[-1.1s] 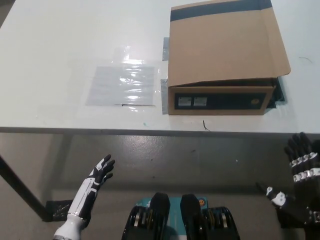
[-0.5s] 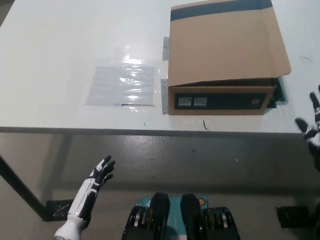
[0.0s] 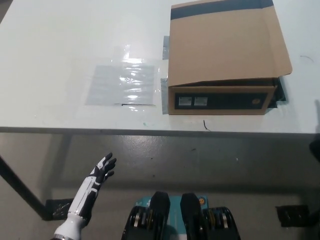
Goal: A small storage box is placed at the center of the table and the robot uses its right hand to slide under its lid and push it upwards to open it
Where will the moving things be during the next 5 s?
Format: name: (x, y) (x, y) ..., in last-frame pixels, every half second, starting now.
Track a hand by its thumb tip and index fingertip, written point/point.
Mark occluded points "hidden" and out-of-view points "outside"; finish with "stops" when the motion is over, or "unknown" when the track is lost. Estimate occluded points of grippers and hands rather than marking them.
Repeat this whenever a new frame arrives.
brown cardboard box lid: (226, 42) (226, 41) (226, 41) (225, 43) (223, 44) (224, 40) (224, 42) (225, 41) (225, 40) (225, 34) (225, 32)
left robot hand: (111, 154)/(116, 159) (113, 151)/(118, 156) (114, 149)/(119, 155) (115, 149)/(120, 154) stops
right robot hand: outside (319, 54)/(319, 48) (315, 51)/(319, 44) (307, 52)/(318, 44) (302, 53)/(316, 47) (307, 54)/(319, 49) (309, 52)/(319, 48) (297, 56)/(311, 54) (290, 51)/(306, 47) (287, 36)/(305, 28) (273, 35)/(291, 27)

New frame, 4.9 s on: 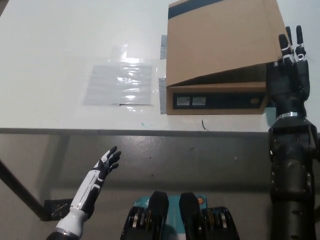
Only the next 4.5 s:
brown cardboard box lid: (225, 32) (224, 28) (199, 26) (130, 48) (117, 51) (113, 36) (113, 39) (114, 41) (111, 41) (114, 41)
left robot hand: (116, 146)/(121, 152) (116, 146)/(121, 152) (117, 145)/(121, 150) (119, 143)/(123, 148) (121, 141)/(125, 146) (122, 141)/(126, 147) (122, 144)/(126, 150) (122, 148)/(126, 154) (121, 149)/(126, 155) (119, 148)/(123, 153)
right robot hand: (282, 35)/(299, 26) (238, 37)/(259, 29) (188, 43)/(210, 31) (122, 81)/(147, 48) (103, 93)/(125, 50) (103, 68)/(127, 16) (136, 59)/(165, 10) (231, 146)/(278, 61) (241, 217)/(282, 157) (238, 215)/(274, 166)

